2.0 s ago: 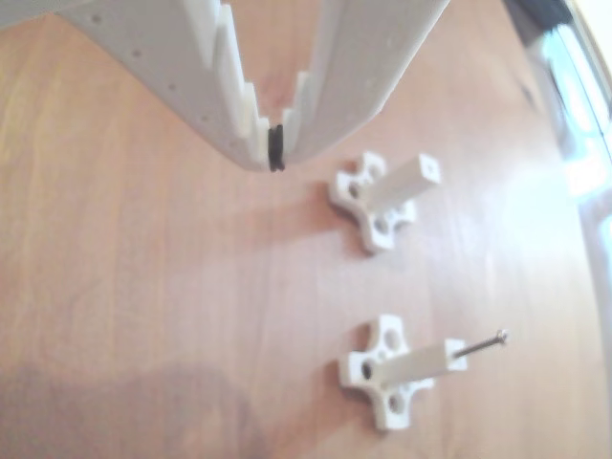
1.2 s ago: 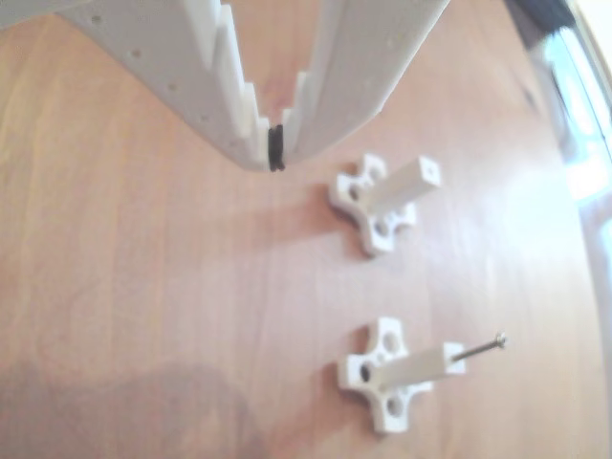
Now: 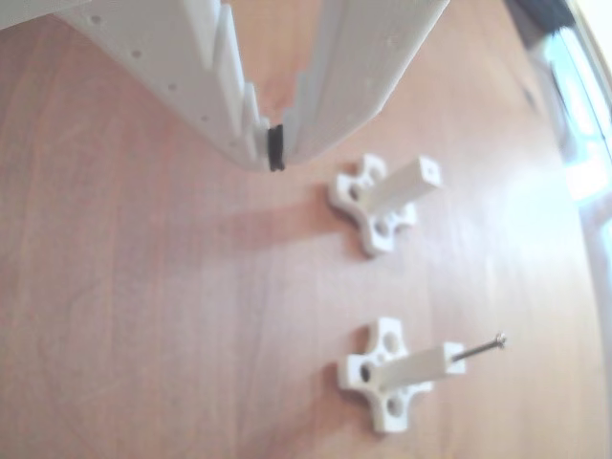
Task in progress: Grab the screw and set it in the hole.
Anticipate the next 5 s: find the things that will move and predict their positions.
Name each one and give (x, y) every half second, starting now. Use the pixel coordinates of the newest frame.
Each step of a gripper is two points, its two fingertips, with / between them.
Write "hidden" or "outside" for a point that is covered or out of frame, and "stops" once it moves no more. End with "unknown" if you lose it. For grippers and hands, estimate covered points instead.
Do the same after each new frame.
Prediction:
silver screw: (480, 348) (457, 345) (427, 339) (397, 323) (367, 301) (348, 264) (346, 239) (307, 219) (308, 201) (315, 195) (317, 190)
white gripper: (273, 169)/(281, 169) (273, 170)/(281, 170) (273, 171)/(286, 171) (274, 173)/(308, 173) (274, 174)/(335, 176) (274, 173)/(361, 176) (274, 173)/(361, 175) (274, 173)/(357, 176) stops

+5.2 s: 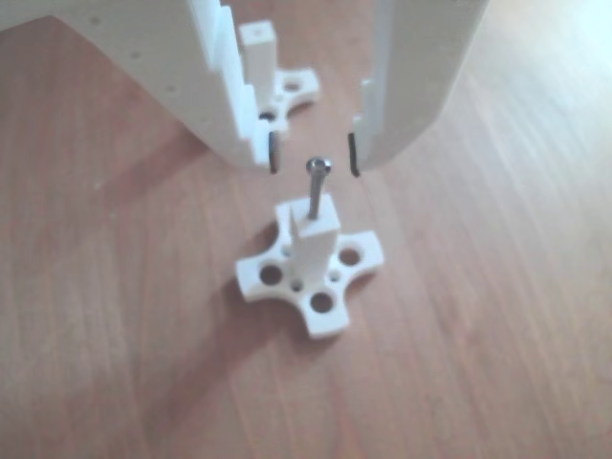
silver screw: (317, 187) (305, 179) (308, 168) (302, 168) (296, 168) (293, 165) (289, 163) (282, 163) stops
white gripper: (274, 172)/(355, 175) (274, 172)/(348, 175) (274, 172)/(347, 174) (274, 172)/(338, 174) (274, 172)/(329, 174) (274, 172)/(320, 173) (274, 172)/(303, 172) (274, 173)/(292, 172) stops

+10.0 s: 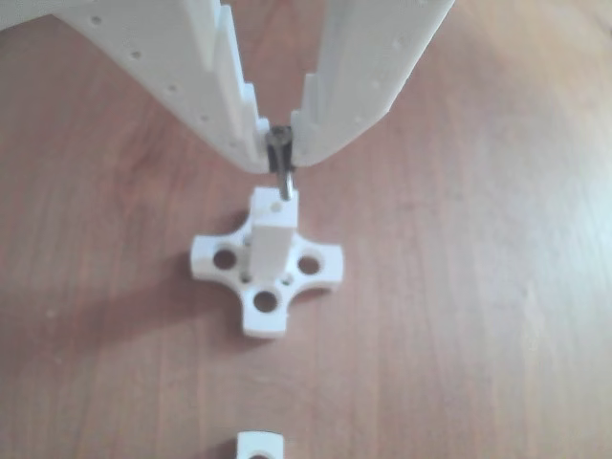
white gripper: (274, 171)/(292, 170) (274, 171)/(292, 170) (274, 171)/(292, 170) (274, 171)/(292, 170) (274, 171)/(292, 170) (274, 171)/(292, 170) (274, 171)/(292, 170) (274, 171)/(292, 170) (274, 171)/(293, 170) (274, 171)/(294, 170) (274, 171)/(309, 171)

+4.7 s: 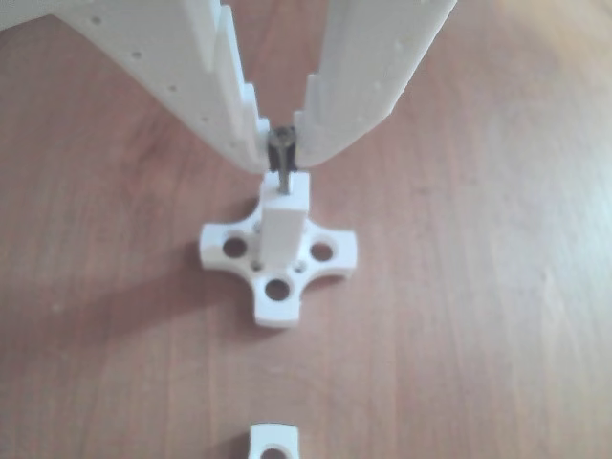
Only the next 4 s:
silver screw: (283, 163) (288, 146) (284, 134) (280, 122) hidden hidden (470, 109) (459, 110) (443, 111)
white gripper: (274, 171)/(295, 170) (274, 171)/(319, 171) (274, 171)/(349, 172) (274, 170)/(379, 174) (273, 170)/(325, 171) (273, 170)/(281, 169) stops

